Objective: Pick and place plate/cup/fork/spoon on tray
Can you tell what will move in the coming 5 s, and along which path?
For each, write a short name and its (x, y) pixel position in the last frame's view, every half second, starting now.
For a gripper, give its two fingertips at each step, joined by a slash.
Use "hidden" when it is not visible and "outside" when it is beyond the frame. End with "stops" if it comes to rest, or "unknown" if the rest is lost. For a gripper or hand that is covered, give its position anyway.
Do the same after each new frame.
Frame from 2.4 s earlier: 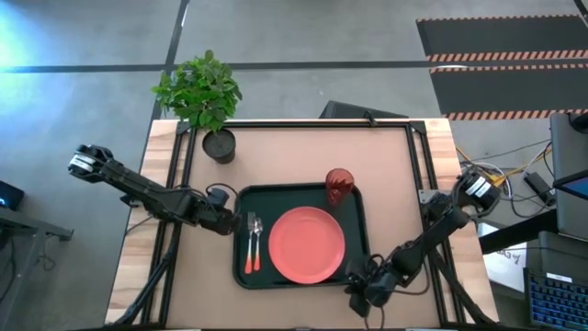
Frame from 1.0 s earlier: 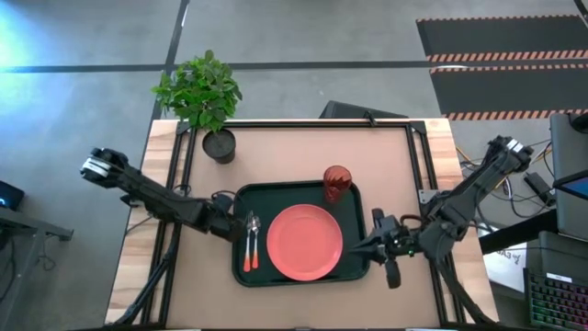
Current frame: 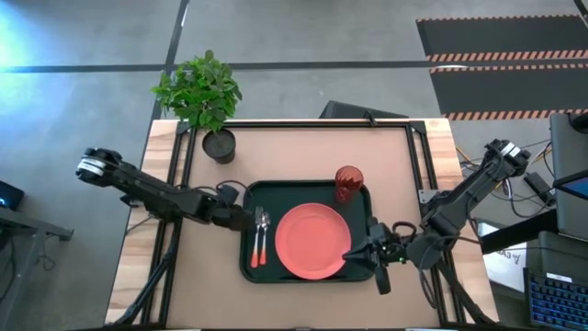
robot's left gripper: (243, 211)/(243, 211) (229, 198)/(229, 198) (228, 194)/(228, 194) (229, 201)/(229, 201) (217, 219)/(217, 219) (222, 221)/(222, 221) (222, 222)/(222, 222) (223, 222)/(223, 222) (229, 206)/(229, 206) (232, 218)/(232, 218) (235, 208)/(235, 208)
robot's right gripper: (344, 256)/(344, 256) (362, 230)/(362, 229) (385, 186)/(385, 186) (394, 190)/(394, 190) (434, 203)/(433, 203) (422, 198)/(422, 198) (395, 218)/(395, 218) (389, 222)/(389, 222) (383, 199)/(383, 199) (378, 204)/(378, 204) (377, 199)/(377, 199)

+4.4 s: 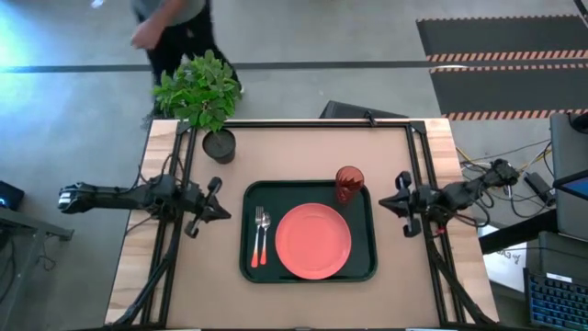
robot's left gripper: (230, 217)/(230, 217) (235, 208)/(235, 208) stops

